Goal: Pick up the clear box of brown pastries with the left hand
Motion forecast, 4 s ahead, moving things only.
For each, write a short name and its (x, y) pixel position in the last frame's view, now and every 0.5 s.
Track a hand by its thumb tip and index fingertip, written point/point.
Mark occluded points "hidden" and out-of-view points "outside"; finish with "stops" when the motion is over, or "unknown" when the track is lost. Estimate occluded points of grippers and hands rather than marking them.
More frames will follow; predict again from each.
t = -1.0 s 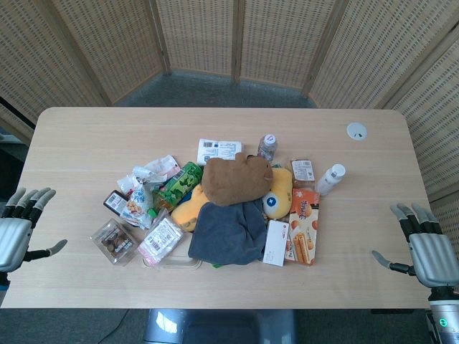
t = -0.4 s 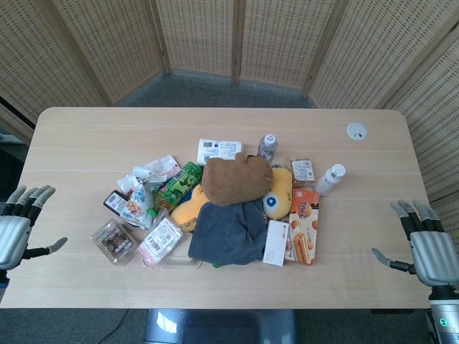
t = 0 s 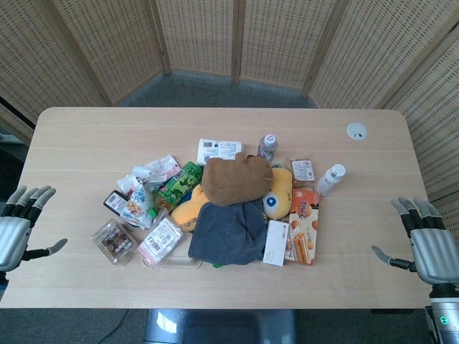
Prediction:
clear box of brown pastries: (115, 242) (115, 242) (115, 242) (115, 242) (115, 243) (117, 243) (109, 226) (94, 188) (97, 158)
white and blue snack bag: (141, 200) (141, 200) (141, 200) (141, 200) (139, 202) (135, 207) (132, 194) (131, 190) (131, 190)
left hand: (67, 240)/(55, 189) (81, 262)/(85, 211) (85, 280)/(99, 232) (104, 271)/(118, 226) (110, 265)/(124, 224) (110, 260)/(120, 230) (106, 242)/(114, 212) (96, 205)/(99, 170) (102, 176)/(101, 139)
right hand: (372, 247)/(392, 200) (372, 244)/(392, 196) (373, 244)/(394, 196) (381, 242)/(406, 196) (383, 240)/(410, 193) (385, 240)/(413, 192) (382, 239)/(410, 192) (380, 240)/(407, 193) (383, 243)/(411, 196)

